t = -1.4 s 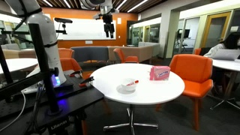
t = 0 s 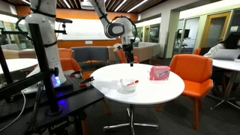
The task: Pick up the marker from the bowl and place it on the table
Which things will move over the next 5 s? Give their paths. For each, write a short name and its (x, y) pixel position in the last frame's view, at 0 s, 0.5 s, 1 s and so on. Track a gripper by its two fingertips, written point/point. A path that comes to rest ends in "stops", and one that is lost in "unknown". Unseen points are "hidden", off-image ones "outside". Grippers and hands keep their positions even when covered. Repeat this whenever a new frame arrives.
red marker: (132, 83) (132, 83) (132, 83) (132, 83) (132, 83) (132, 83) (132, 82) (128, 74) (120, 64) (118, 71) (116, 77)
gripper: (132, 66)/(129, 63) (136, 76)/(135, 74) (136, 78)/(135, 75) (132, 81)/(131, 78) (131, 83)/(130, 81) (133, 84)/(132, 82) (133, 85)/(133, 84) (130, 75)/(129, 74) (121, 65)/(120, 64) (113, 73)/(113, 72) (118, 73)/(116, 71)

